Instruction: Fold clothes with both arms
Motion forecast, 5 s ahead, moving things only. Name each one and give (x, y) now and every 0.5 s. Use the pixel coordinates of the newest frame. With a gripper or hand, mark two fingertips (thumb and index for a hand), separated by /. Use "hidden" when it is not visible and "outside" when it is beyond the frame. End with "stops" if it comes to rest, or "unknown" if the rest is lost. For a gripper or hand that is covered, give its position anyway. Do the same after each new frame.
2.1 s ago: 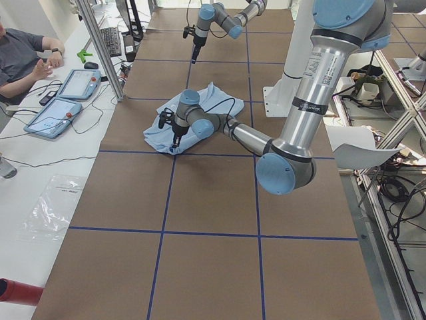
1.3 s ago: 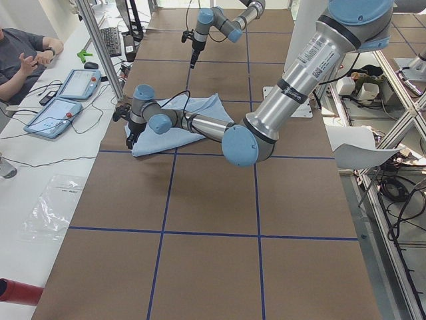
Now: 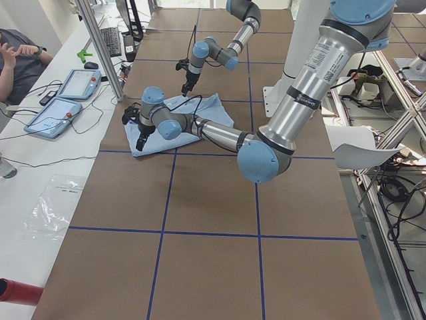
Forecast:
light blue shirt: (178, 125) (178, 125) (178, 125) (182, 120) (188, 112) (194, 104) stops
hand on the left: (1, 45)/(7, 43) (4, 45)/(12, 45) (7, 45)/(17, 46) (7, 45)/(17, 46) (6, 45)/(15, 46) (5, 44)/(14, 45) (6, 44)/(16, 47) (9, 45)/(19, 49) (11, 45)/(23, 51) stops
robot's right gripper: (183, 96)/(189, 90) (181, 99)/(186, 94) (183, 99)/(185, 97) (188, 93)/(189, 92) (205, 80)/(206, 80) (210, 80)/(211, 78) (208, 80)/(210, 72) (207, 89)/(208, 79) (216, 94)/(214, 82) (221, 95)/(217, 83) (223, 97)/(219, 84)

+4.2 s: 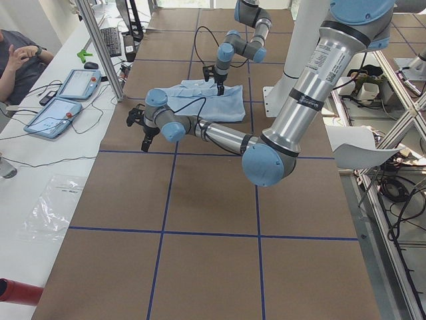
hand on the left: (12, 45)/(24, 51) (12, 47)/(24, 52) (12, 48)/(24, 52) (12, 48)/(24, 52) (11, 46)/(21, 49) (11, 47)/(20, 50) (14, 51)/(24, 55) (20, 53)/(29, 59) (22, 54)/(30, 61) (20, 54)/(28, 60) (18, 53)/(25, 59)
robot's left gripper: (146, 151)/(152, 137) (146, 151)/(153, 137) (146, 151)/(153, 137) (147, 151)/(153, 138) (148, 152)/(154, 138) (148, 151)/(155, 137) (154, 147)/(160, 133) (187, 131)/(191, 116) (219, 122)/(219, 107) (234, 121)/(234, 107) (242, 122)/(241, 111)
robot's right gripper: (219, 94)/(216, 83) (223, 96)/(219, 84) (223, 97)/(219, 85) (222, 94)/(217, 81) (221, 85)/(215, 73) (221, 70)/(215, 58) (217, 71)/(213, 60) (217, 71)/(217, 63) (220, 71)/(221, 64) stops

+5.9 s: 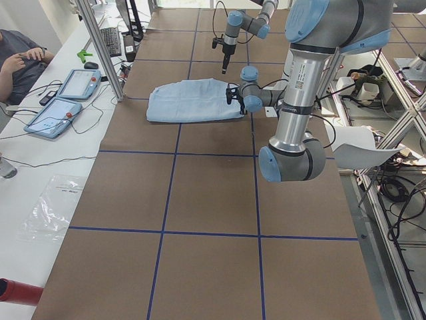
hand on the left: (21, 54)/(27, 55) (23, 53)/(29, 59) (24, 52)/(30, 62) (23, 53)/(29, 58) (22, 54)/(28, 55) (16, 54)/(24, 57) (12, 54)/(20, 56) (13, 54)/(21, 54) (24, 53)/(29, 60) stops
robot's left gripper: (242, 113)/(242, 113) (241, 113)/(241, 113) (242, 112)/(242, 112) (242, 110)/(242, 110) (242, 109)/(242, 109) (242, 109)/(242, 109) (242, 109)/(242, 109) (242, 107)/(242, 107) (242, 106)/(242, 106) (247, 98)/(247, 98) (250, 86)/(250, 86)
robot's right gripper: (223, 73)/(225, 66) (231, 79)/(237, 74) (238, 86)/(247, 82) (237, 89)/(245, 85) (234, 92)/(243, 88) (235, 93)/(241, 90) (236, 93)/(240, 91) (235, 90)/(238, 89) (236, 88)/(237, 88) (239, 79)/(240, 79) (242, 69)/(242, 69)

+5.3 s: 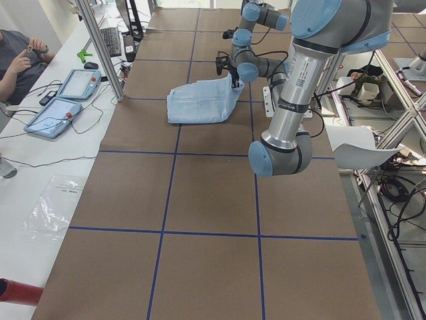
light blue shirt: (204, 101) (199, 101) (194, 102) (191, 102) stops
hand on the right: (31, 45)/(29, 50) (29, 46)/(27, 51) (27, 47)/(25, 52) (26, 48)/(23, 52) stops
robot's left gripper: (233, 87)/(233, 87) (199, 93)/(199, 92) (178, 105)/(178, 105) (168, 112)/(168, 112) (160, 120)/(165, 109) (162, 124)/(169, 111) stops
robot's right gripper: (229, 71)/(230, 71) (202, 76)/(202, 76) (181, 85)/(181, 85) (177, 88)/(178, 88) (171, 84)/(177, 80) (178, 90)/(183, 82) (182, 92)/(185, 83) (183, 93)/(185, 83) (188, 102)/(189, 92) (179, 105)/(180, 94) (163, 93)/(165, 82)

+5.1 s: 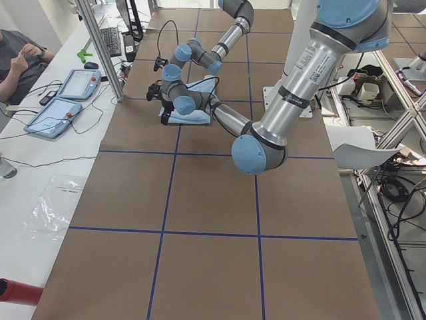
hand on the left: (21, 52)/(26, 61) (21, 53)/(26, 61) (23, 55)/(27, 61) (26, 57)/(28, 61) (28, 61)/(31, 64) (27, 61)/(31, 62) (23, 57)/(27, 56) (21, 55)/(26, 55) stops
hand on the right: (24, 49)/(21, 54) (23, 51)/(20, 55) (23, 52)/(20, 56) (23, 53)/(19, 57) (19, 57)/(13, 61) (20, 57)/(13, 61) (25, 52)/(21, 56) (27, 51)/(24, 56) (25, 54)/(22, 58) stops
robot's right gripper: (161, 92)/(164, 81) (162, 92)/(164, 82) (165, 91)/(167, 82) (168, 92)/(171, 87) (171, 93)/(174, 89) (173, 90)/(173, 90) (172, 86)/(172, 86) (171, 84)/(171, 84) (169, 85)/(171, 79) (168, 76)/(170, 67) (172, 55)/(173, 46)

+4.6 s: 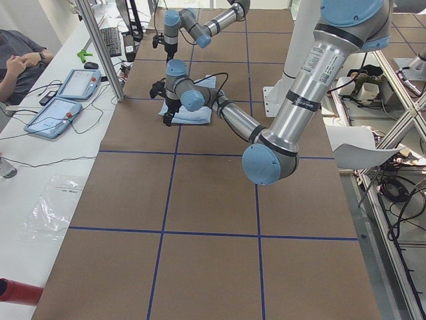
green-handled reacher stick: (90, 45) (90, 45) (90, 45) (90, 45) (90, 45) (90, 45) (90, 45) (90, 44) (88, 42) (85, 39) (82, 35)
hand on the left: (17, 56)/(25, 59) (18, 57)/(26, 62) (19, 59)/(26, 64) (20, 59)/(27, 65) (21, 58)/(27, 64) (34, 58)/(39, 61) (49, 57)/(54, 59) (68, 57)/(73, 58) (77, 55)/(82, 56) (70, 52)/(75, 54) (64, 48)/(69, 52)
hand on the right: (23, 58)/(19, 62) (25, 56)/(21, 60) (26, 53)/(22, 58) (26, 52)/(22, 56) (24, 51)/(21, 56) (31, 51)/(32, 56) (33, 52)/(37, 57) (29, 55)/(32, 60) (26, 57)/(29, 62) stops
robot's left gripper: (169, 126)/(176, 113) (161, 135)/(173, 124) (159, 170)/(173, 156) (167, 204)/(178, 185) (184, 224)/(193, 202) (195, 231)/(202, 208) (201, 234)/(206, 211) (199, 230)/(206, 207) (199, 227)/(205, 204) stops
robot's right gripper: (169, 72)/(171, 63) (174, 47)/(174, 39) (192, 24)/(189, 17) (210, 8)/(208, 2) (217, 5)/outside stops

